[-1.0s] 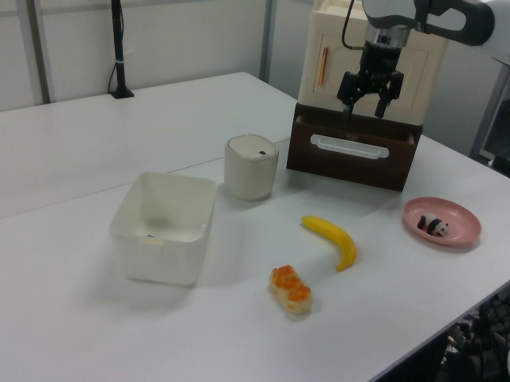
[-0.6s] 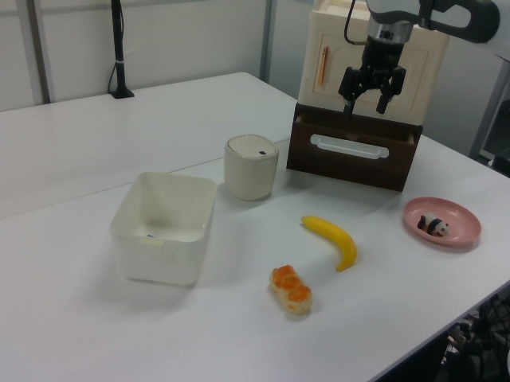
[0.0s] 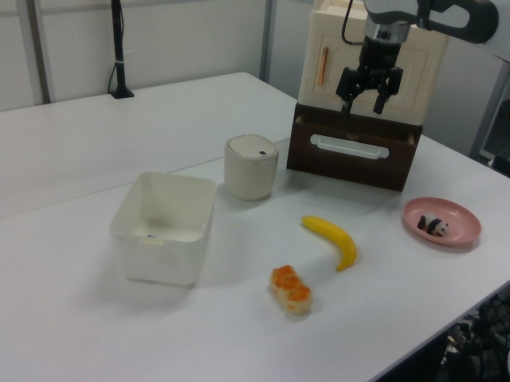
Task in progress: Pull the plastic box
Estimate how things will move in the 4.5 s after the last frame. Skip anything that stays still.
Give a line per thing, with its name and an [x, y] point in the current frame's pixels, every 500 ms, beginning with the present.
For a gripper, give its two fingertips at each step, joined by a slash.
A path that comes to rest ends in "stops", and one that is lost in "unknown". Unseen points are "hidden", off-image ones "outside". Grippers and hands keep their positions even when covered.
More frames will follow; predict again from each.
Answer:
white plastic box: [164, 228] [164, 228] [164, 228] [164, 228] [164, 228] [164, 228] [164, 228] [169, 228] [187, 232] [188, 232]
gripper: [377, 113]/[347, 116] [378, 113]/[347, 116] [378, 113]/[347, 116] [376, 113]/[346, 116] [327, 138]/[304, 145] [244, 159]/[229, 174] [185, 189]/[174, 212] [196, 204]/[195, 228] [233, 195]/[238, 214] [262, 149]/[261, 168]

